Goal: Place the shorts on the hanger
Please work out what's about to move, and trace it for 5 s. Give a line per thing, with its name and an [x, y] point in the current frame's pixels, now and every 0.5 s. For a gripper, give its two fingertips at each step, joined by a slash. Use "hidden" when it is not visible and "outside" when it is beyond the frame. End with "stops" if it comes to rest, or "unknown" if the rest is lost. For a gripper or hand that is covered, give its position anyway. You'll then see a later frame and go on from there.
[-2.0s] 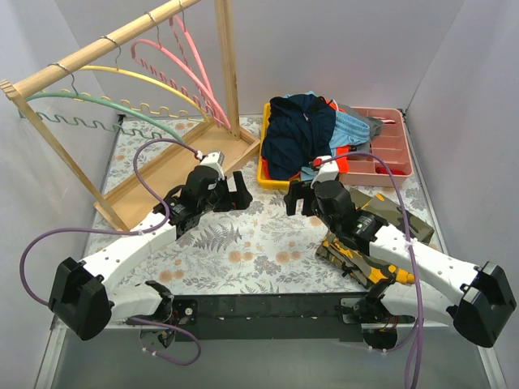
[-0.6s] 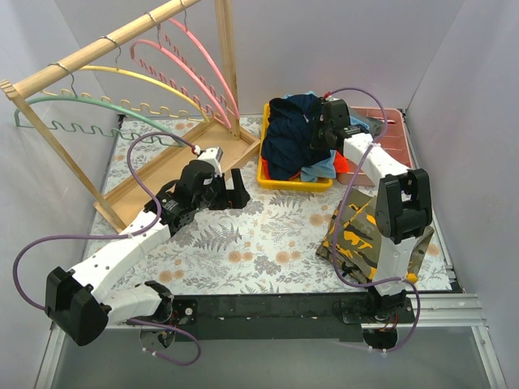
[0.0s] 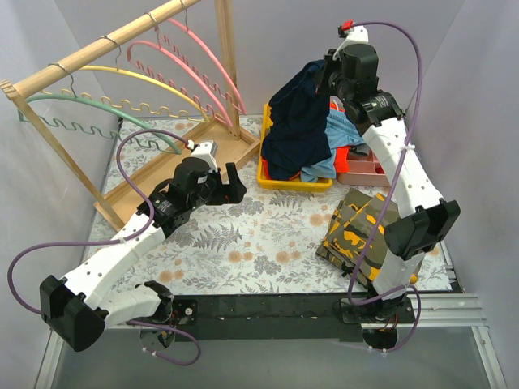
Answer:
navy blue shorts: [298, 125] [302, 111] [314, 141] [300, 224] [301, 224] [297, 224] [291, 223] [287, 223] stops
robot's left gripper: [218, 189]/[245, 189] [220, 182]/[247, 181] [220, 179]/[246, 179] [230, 215]/[250, 214] [251, 228]/[267, 228] [247, 212]/[249, 212] [226, 213]/[228, 213] stops
robot's right gripper: [317, 76]/[317, 76] [317, 46]/[317, 46] [338, 88]/[338, 88] [323, 236]/[323, 236] [325, 237]/[325, 237] [317, 240]/[330, 238] [309, 252]/[320, 251] [305, 246]/[316, 246] [308, 245]/[318, 246] stops

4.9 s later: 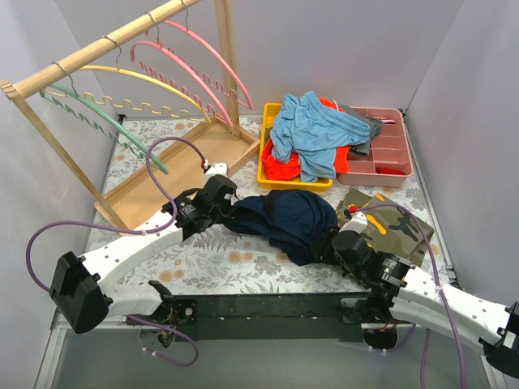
navy blue shorts: [288, 223] [282, 221] [278, 205] [257, 204] [264, 229] stops
yellow hanger: [131, 92] [131, 92] [131, 92] [131, 92] [131, 92] [131, 92] [131, 92] [131, 92] [131, 92] [142, 94] [144, 101]
pink hanger: [182, 79] [182, 79] [182, 79] [182, 79] [182, 79] [182, 79] [182, 79] [184, 77] [192, 67] stops
robot's left gripper: [225, 212]/[227, 212] [226, 211]/[228, 211] [220, 179]/[223, 179] [204, 147]/[206, 148] [228, 210]/[245, 212] [190, 124]/[214, 120] [177, 91]/[202, 87] [165, 75]/[183, 70] [166, 93]/[183, 88] [162, 105]/[183, 99] [152, 114]/[173, 106]
robot's right gripper: [311, 245]/[320, 247] [303, 248]/[311, 248] [310, 180]/[310, 180] [325, 132]/[325, 132] [317, 210]/[326, 209] [282, 161]/[296, 157] [235, 113]/[247, 105] [210, 107]/[217, 103] [219, 100]/[221, 98] [218, 108]/[228, 101] [226, 112]/[238, 102]

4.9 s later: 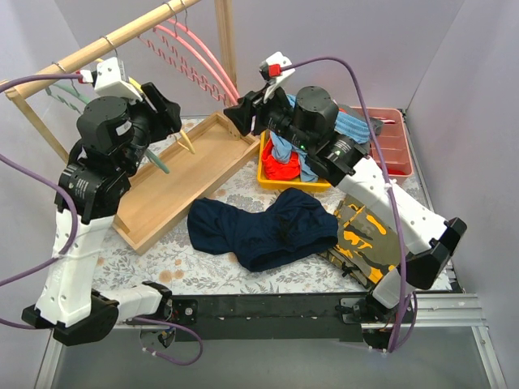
green hanger: [105, 120] [102, 134] [109, 128] [101, 130] [106, 122] [118, 107] [132, 99] [123, 107] [117, 116] [126, 134] [161, 146]
yellow hanger: [144, 100] [141, 105] [128, 96] [129, 97] [139, 104] [145, 102] [157, 94] [162, 89] [166, 84] [165, 81] [165, 79]
robot's left gripper: [155, 112]/[176, 105] [94, 151]/[114, 139] [119, 153]/[140, 141] [117, 144]/[129, 137] [124, 139]/[129, 137] [130, 117]/[136, 115] [151, 97]/[157, 95] [137, 103]/[143, 102] [118, 126]/[124, 124] [115, 163]/[120, 163] [138, 191]/[141, 195]
robot's right gripper: [224, 110]/[237, 100] [225, 139]/[236, 130] [231, 155]/[240, 147] [238, 159]/[247, 150] [239, 158]/[248, 149] [241, 159]/[250, 150] [243, 156]/[252, 147] [244, 156]/[253, 147] [247, 155]/[257, 145] [256, 160]/[266, 151] [272, 167]/[284, 159]

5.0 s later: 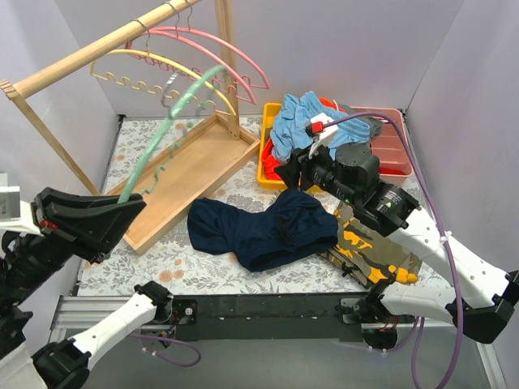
navy blue shorts: [264, 230] [264, 230] [264, 230] [264, 230] [265, 229] [266, 221] [271, 202] stops
green hanger: [164, 146] [241, 221] [247, 246] [254, 254] [261, 241] [263, 222] [257, 201] [246, 203] [247, 201] [251, 202] [263, 201]
robot's left gripper: [143, 192]/[146, 197] [238, 229]/[241, 231] [229, 255]/[230, 258] [236, 261]/[237, 264] [243, 251]/[244, 253] [245, 241]/[247, 244] [241, 233]/[242, 237] [232, 230]/[233, 232] [231, 226]/[231, 228] [244, 221]/[244, 224] [251, 225]/[252, 227]
robot's right gripper: [275, 167]/[287, 160] [314, 217]/[329, 214] [329, 231]/[340, 232] [330, 240]/[342, 241] [332, 229]/[333, 229] [314, 192]/[314, 192] [302, 150]/[302, 150] [293, 152]/[293, 152] [268, 150]/[268, 150] [275, 153]/[292, 145] [311, 143]/[325, 148]

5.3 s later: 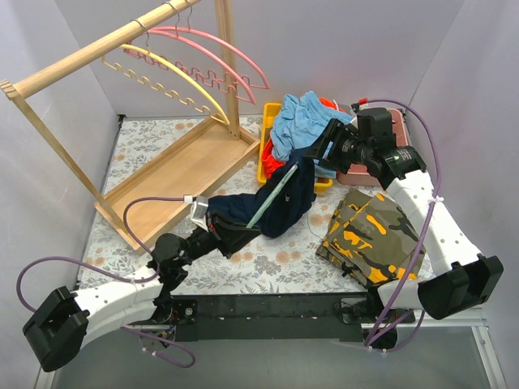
navy blue shorts: [271, 200] [271, 204] [273, 204] [275, 203] [277, 203] [284, 199] [295, 191] [295, 192] [292, 199] [292, 202] [287, 205]
green hanger: [270, 200] [288, 211] [301, 228] [302, 239] [303, 238] [304, 226] [305, 201] [303, 196] [300, 200] [298, 200] [290, 201]
robot's left gripper: [259, 228]/[260, 230] [274, 238]/[275, 241] [290, 253]/[293, 259] [270, 226]/[279, 229] [264, 235]/[276, 236] [263, 229]/[265, 229] [259, 235]/[261, 235] [254, 240]/[256, 240] [252, 247]/[255, 247] [259, 246]/[261, 247] [244, 250]/[246, 250]
robot's right gripper: [304, 153]/[319, 162] [312, 174]/[321, 180] [324, 193]/[325, 194] [328, 203]/[331, 204] [331, 200]/[334, 202] [336, 186]/[339, 187] [340, 162]/[344, 164] [341, 157]/[344, 160] [329, 159]/[333, 161] [331, 153]/[335, 155] [323, 156]/[327, 159]

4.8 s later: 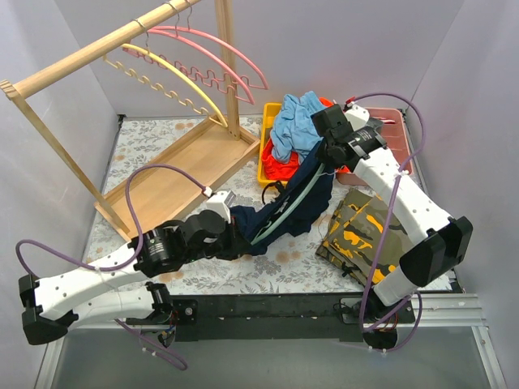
navy blue shorts: [288, 204] [285, 206] [292, 205] [288, 211] [289, 209] [285, 208] [284, 207] [285, 205] [283, 205] [282, 212] [261, 221]
green hanger: [291, 200] [289, 201] [289, 199] [292, 196] [293, 198] [292, 196] [292, 195] [293, 193] [290, 193] [275, 197] [249, 194]
robot's left gripper: [249, 247]/[251, 248] [240, 253]/[242, 253] [263, 246]/[266, 246] [269, 227]/[283, 230] [246, 222]/[269, 238] [251, 238]/[275, 259] [247, 220]/[269, 232] [264, 226]/[268, 229] [267, 226]/[270, 229] [257, 227]/[261, 230] [230, 225]/[234, 228]
robot's right gripper: [325, 156]/[330, 158] [324, 156]/[329, 158] [314, 152]/[319, 154] [312, 163]/[317, 165] [315, 169]/[319, 171] [309, 166]/[313, 168] [307, 167]/[312, 169] [306, 165]/[310, 168] [303, 162]/[307, 164] [294, 145]/[318, 157] [290, 167]/[307, 162]

